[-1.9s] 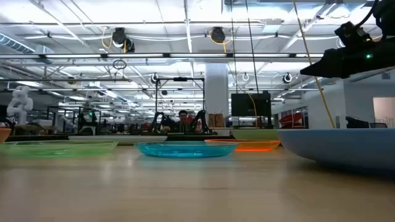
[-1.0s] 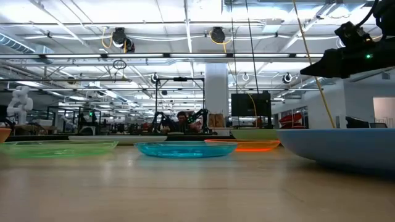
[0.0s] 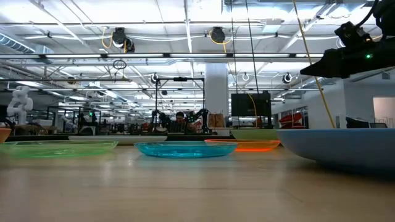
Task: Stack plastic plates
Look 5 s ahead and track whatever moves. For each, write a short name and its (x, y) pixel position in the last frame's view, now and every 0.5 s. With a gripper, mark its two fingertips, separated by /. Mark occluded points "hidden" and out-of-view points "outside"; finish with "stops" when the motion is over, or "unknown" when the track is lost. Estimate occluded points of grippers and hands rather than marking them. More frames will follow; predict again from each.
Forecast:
robot's left gripper: outside outside outside outside (99, 3)/outside (114, 16)/(112, 8) (126, 13)/(125, 4) (150, 48)/(152, 42) (179, 63)/(181, 62) (208, 72)/(210, 72) (236, 84)/(238, 85)
robot's right gripper: (302, 73)/(307, 72) (302, 73)/(307, 72) (302, 73)/(307, 72) (302, 73)/(307, 72) (300, 49)/(304, 54) (298, 19)/(301, 26) (281, 21)/(284, 26) (279, 32)/(283, 35) stops

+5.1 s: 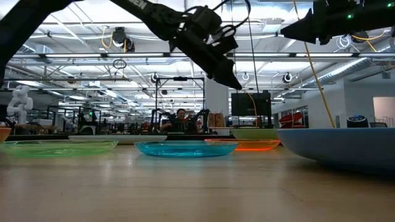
robot's left gripper: (239, 86)/(241, 87) (251, 84)/(253, 84) (254, 84)/(257, 83) (273, 99)/(277, 99) (274, 108)/(278, 107) (274, 113)/(278, 113) (274, 116)/(279, 117) (268, 116)/(277, 118) (268, 125)/(277, 129) (266, 126)/(275, 130) (267, 130)/(276, 134)
robot's right gripper: (279, 34)/(283, 37) (279, 36)/(283, 39) (285, 34)/(288, 37) (289, 35)/(292, 38) stops

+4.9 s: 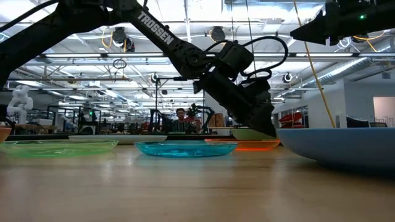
opaque green plate: (264, 135) (263, 135) (259, 134) (254, 121) (234, 101) (194, 98) (153, 95) (133, 101) (125, 114) (118, 127) (115, 132)
robot's left gripper: (267, 129)/(276, 133) (267, 130)/(275, 133) (269, 130)/(273, 132) (275, 110)/(275, 111) (245, 93)/(245, 93) (209, 71)/(209, 71) (172, 74)/(172, 74) (136, 109)/(136, 109) (134, 114)/(135, 115) stops
robot's right gripper: (289, 36)/(292, 39) (290, 38)/(293, 40) (290, 38)/(293, 40) (290, 41)/(293, 43) (291, 47)/(294, 49) (291, 50)/(294, 52) (291, 49)/(294, 52) (290, 49)/(293, 54) (283, 62)/(286, 69) (280, 73)/(284, 83) (270, 57)/(273, 69)

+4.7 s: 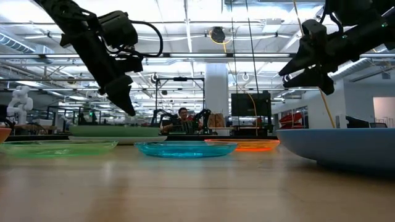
robot's left gripper: (134, 115)/(135, 115) (133, 114)/(135, 115) (149, 86)/(151, 86) (158, 54)/(160, 53) (157, 57)/(159, 56) (146, 69)/(146, 65) (102, 78)/(99, 68) (13, 91)/(2, 78) outside outside outside
robot's right gripper: (279, 75)/(283, 85) (270, 55)/(272, 67) (258, 55)/(261, 68) (252, 86)/(260, 93) (262, 114)/(271, 117) (243, 91)/(247, 91) (234, 75)/(234, 74) (233, 77)/(234, 75) stops

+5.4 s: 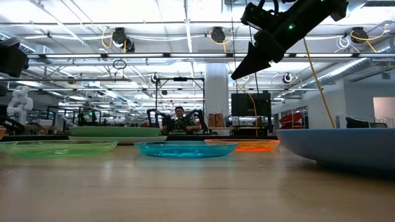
opaque orange plate: (2, 134) (2, 136) (1, 107) (50, 64) (107, 77) (115, 99) (114, 113) (113, 125) hidden hidden hidden
robot's left gripper: outside outside outside (54, 56)/(53, 55) (108, 65)/(108, 65) (106, 85)/(106, 85) (104, 103)/(105, 103) (106, 104)/(108, 105) (134, 99)/(135, 99) (154, 82)/(155, 81) (170, 66)/(170, 65)
robot's right gripper: (232, 78)/(234, 77) (232, 78)/(234, 77) (232, 78)/(234, 77) (232, 78)/(234, 77) (232, 78)/(234, 77) (232, 78)/(234, 77) (232, 78)/(234, 77) (232, 78)/(234, 77) (233, 77)/(236, 78) (241, 81)/(245, 85) (249, 79)/(254, 88)

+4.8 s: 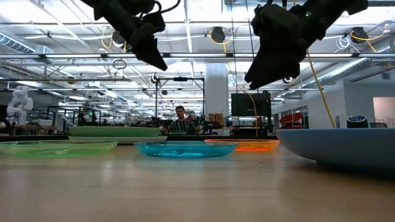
opaque blue plate: (354, 149) (354, 149) (354, 149) (354, 149) (354, 149) (354, 149) (354, 149) (354, 149) (354, 149) (353, 149) (344, 150)
robot's left gripper: (166, 69)/(166, 69) (171, 63)/(171, 63) (173, 61)/(172, 60) (171, 63)/(170, 62) (160, 77)/(159, 76) (148, 89)/(147, 89) (140, 85)/(139, 83) (144, 73)/(142, 71) (149, 69)/(147, 66) (151, 66)/(149, 64) (158, 59)/(157, 57)
robot's right gripper: (246, 82)/(251, 88) (252, 76)/(258, 88) (262, 81)/(270, 93) (275, 100)/(285, 108) (282, 112)/(295, 118) (269, 111)/(282, 117) (256, 106)/(265, 112) (267, 104)/(271, 111) (329, 127)/(321, 130) (331, 146)/(322, 144) (320, 144)/(318, 144)

